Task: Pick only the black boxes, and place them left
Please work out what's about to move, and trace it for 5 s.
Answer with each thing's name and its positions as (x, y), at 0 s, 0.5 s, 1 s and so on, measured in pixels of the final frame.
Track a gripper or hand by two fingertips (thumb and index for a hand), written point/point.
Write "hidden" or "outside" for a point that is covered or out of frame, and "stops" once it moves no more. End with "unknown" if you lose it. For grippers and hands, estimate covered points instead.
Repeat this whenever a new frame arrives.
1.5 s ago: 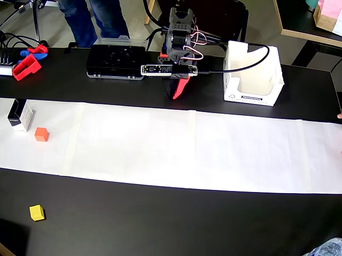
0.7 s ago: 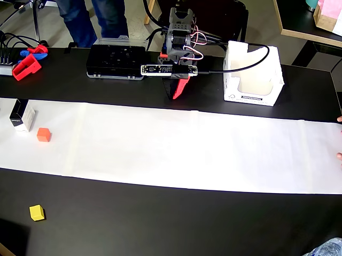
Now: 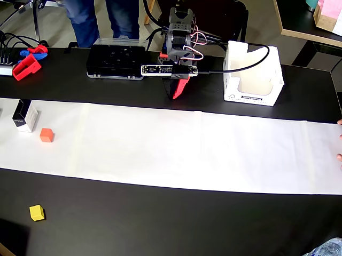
black and white box: (25, 116) (28, 116) (32, 116) (38, 117) (48, 117) (59, 118) (70, 119) (80, 120) (90, 121) (96, 122) (123, 113)
black and white box: hidden hidden (1, 111) (3, 111) (8, 112) (16, 112) (25, 113) (33, 113) (42, 114) (48, 115) (57, 115)
black and white box: hidden hidden hidden hidden hidden hidden hidden (1, 141) (3, 141) (6, 140) (13, 141)
orange cube: (46, 135) (50, 135) (53, 136) (61, 137) (71, 138) (84, 139) (95, 140) (105, 140) (115, 142) (123, 142) (133, 143)
yellow cube: hidden hidden hidden (3, 146) (9, 146) (20, 147) (30, 148) (39, 149) (48, 150) (55, 151) (64, 152)
hand on the right: (337, 122)/(337, 156) (337, 120)/(338, 157) (336, 118)/(340, 157) (339, 123)/(339, 124) (339, 123)/(338, 120) (339, 122)/(335, 136) (338, 120)/(334, 141) (337, 116)/(334, 140) (333, 108)/(336, 124) (335, 116)/(338, 117) (338, 119)/(339, 133)
gripper: (172, 98)/(172, 98) (172, 98)/(172, 98) (172, 94)/(185, 95) (173, 82)/(208, 84) (150, 71)/(190, 79) (101, 78)/(139, 89) (71, 84)/(109, 95) (65, 94)/(100, 107) (76, 126)/(111, 134) (91, 134)/(103, 137) (124, 117)/(136, 119)

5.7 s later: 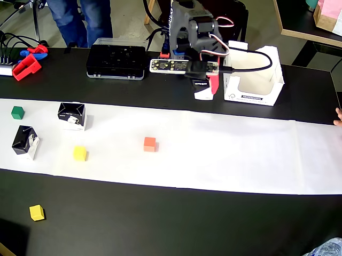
black and white box: (202, 86) (244, 61) (258, 65) (261, 76) stops
black and white box: (72, 116) (81, 117) (91, 118) (101, 119) (110, 119) (120, 120) (126, 121) (131, 121) (143, 117) (160, 110) (182, 98)
black and white box: (26, 143) (34, 144) (44, 145) (53, 146) (61, 147) (72, 148) (77, 148) (82, 149) (88, 150) (95, 150) (102, 151)
orange cube: (150, 145) (160, 145) (171, 146) (181, 147) (191, 148) (201, 149) (207, 149) (213, 150) (219, 150) (225, 151) (231, 151)
yellow cube: (80, 154) (89, 154) (100, 155) (111, 156) (120, 157) (131, 158) (136, 159) (142, 160) (148, 160) (155, 161) (162, 161)
green cube: (18, 113) (26, 113) (34, 114) (43, 115) (50, 115) (59, 116) (64, 116) (69, 117) (74, 117) (80, 118) (86, 118)
hand on the right: (334, 122)/(336, 109) outside (337, 122)/(341, 107) outside outside (337, 118)/(339, 104) (339, 123)/(341, 108) (340, 136)/(341, 138) outside outside outside
gripper: (198, 94)/(212, 96) (246, 68)/(259, 68) (248, 56)/(278, 56) (239, 69)/(272, 62) (209, 75)/(247, 74) (163, 84)/(189, 101) (136, 85)/(147, 116) (134, 98)/(137, 130) (139, 121)/(139, 147) (149, 120)/(151, 131) (180, 101)/(191, 107)

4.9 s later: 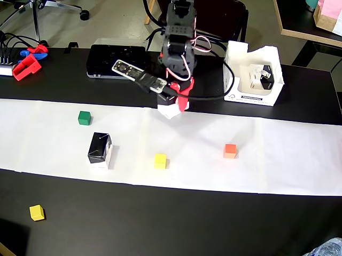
black and white box: (173, 103) (221, 75) (249, 50) (249, 61) (246, 71) (245, 75) stops
black and white box: (100, 151) (108, 152) (118, 152) (126, 152) (134, 153) (142, 153) (150, 153) (160, 156) (170, 158) (190, 140) (226, 90)
orange cube: (230, 151) (238, 152) (246, 153) (253, 153) (261, 153) (268, 153) (274, 153) (283, 153) (293, 153) (301, 154) (309, 154)
yellow cube: (160, 161) (169, 162) (177, 163) (186, 163) (195, 164) (202, 163) (208, 163) (220, 164) (231, 164) (241, 164) (250, 165)
green cube: (84, 118) (91, 119) (99, 120) (107, 120) (115, 120) (122, 121) (128, 121) (138, 121) (149, 121) (159, 122) (168, 122)
hand on the left: outside outside outside (3, 37)/(9, 31) (1, 26)/(10, 22) outside outside outside outside outside outside
gripper: (172, 105)/(181, 112) (219, 82)/(232, 82) (249, 55)/(262, 51) (244, 63)/(256, 63) (240, 64)/(270, 67) (230, 67)/(265, 58) (174, 87)/(215, 89) (150, 124)/(192, 131) (148, 153)/(187, 159) (171, 158)/(183, 160) (212, 98)/(226, 98)

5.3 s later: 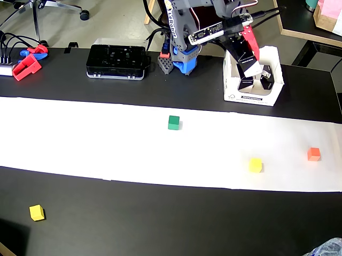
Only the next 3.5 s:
black and white box: (247, 60) (255, 41) (269, 58) (269, 71) (266, 81) (262, 82) stops
orange cube: (314, 154) (320, 155) (325, 155) (329, 156) (335, 156) (341, 178) (337, 204) (335, 204)
yellow cube: (255, 165) (262, 166) (269, 166) (274, 167) (280, 167) (286, 167) (289, 167) (291, 167)
green cube: (174, 123) (181, 124) (188, 124) (193, 125) (200, 125) (207, 125) (209, 126) (212, 126)
hand on the right: outside (339, 113)/(340, 99) outside (340, 117)/(341, 110) (340, 115)/(341, 102) (337, 122)/(338, 109) (336, 193)/(332, 201) (332, 196)/(331, 206)
hand on the left: outside outside (10, 32)/(24, 23) (8, 45)/(25, 35) (4, 35)/(21, 26) outside outside outside
gripper: (242, 68)/(255, 65) (252, 48)/(264, 46) (261, 62)/(273, 62) (265, 72)/(276, 71) (255, 82)/(285, 78) (258, 44)/(282, 20) (230, 44)/(241, 39) (167, 81)/(167, 81)

